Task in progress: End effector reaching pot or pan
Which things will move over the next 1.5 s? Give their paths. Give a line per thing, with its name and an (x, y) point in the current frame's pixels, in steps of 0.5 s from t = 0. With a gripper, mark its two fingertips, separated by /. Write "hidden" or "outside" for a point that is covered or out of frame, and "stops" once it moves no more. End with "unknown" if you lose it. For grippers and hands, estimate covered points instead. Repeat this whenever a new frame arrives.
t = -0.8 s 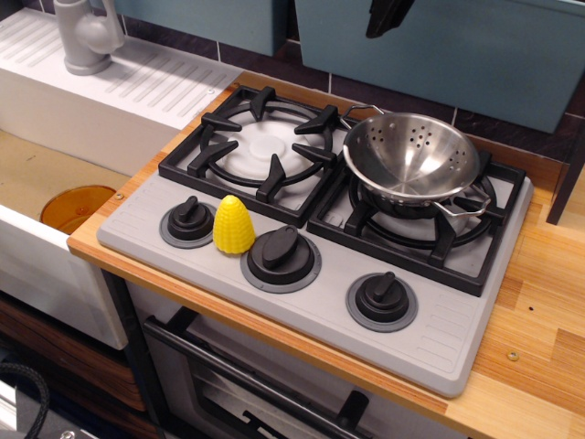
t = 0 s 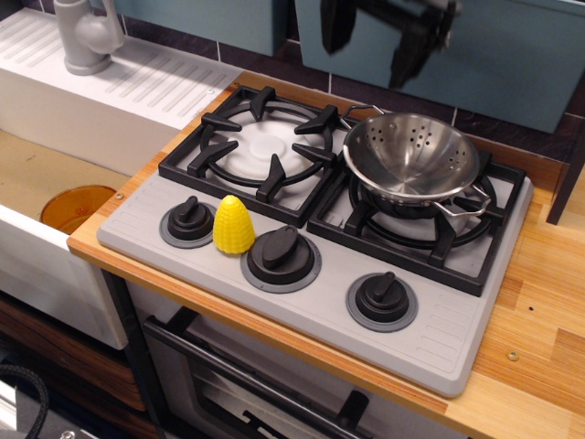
black robot gripper: (331, 52)/(395, 87) (319, 105)/(379, 139) (333, 157)/(399, 193) (330, 167)/(399, 197)

